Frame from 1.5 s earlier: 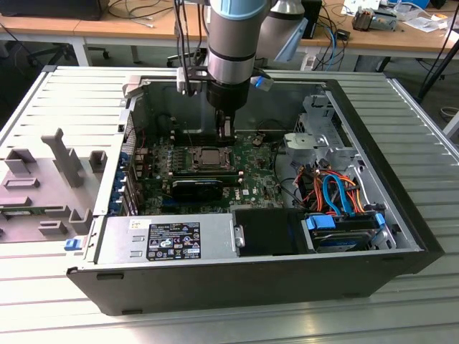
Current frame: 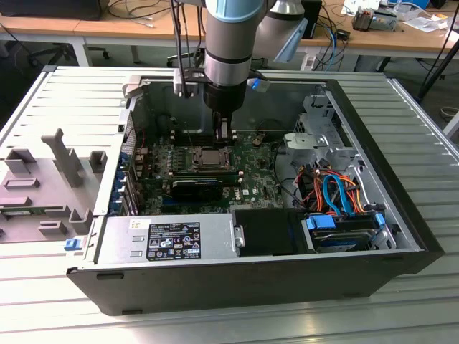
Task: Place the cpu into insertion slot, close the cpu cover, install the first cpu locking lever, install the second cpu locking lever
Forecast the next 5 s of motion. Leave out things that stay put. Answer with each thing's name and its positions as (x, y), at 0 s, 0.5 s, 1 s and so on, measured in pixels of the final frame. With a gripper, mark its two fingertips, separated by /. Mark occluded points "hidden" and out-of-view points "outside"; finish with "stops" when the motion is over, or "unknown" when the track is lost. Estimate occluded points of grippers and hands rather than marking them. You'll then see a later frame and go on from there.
metal cpu locking lever: (225, 156) (225, 156) (224, 156) (224, 156) (223, 157) (221, 157) (220, 157) (219, 158) stops
gripper: (218, 147)/(218, 147) (218, 147)/(218, 147) (217, 147)/(217, 148) (217, 148)/(217, 148) (215, 148)/(215, 149) (213, 149)/(213, 149) (212, 150)/(212, 150) (211, 150)/(211, 150) stops

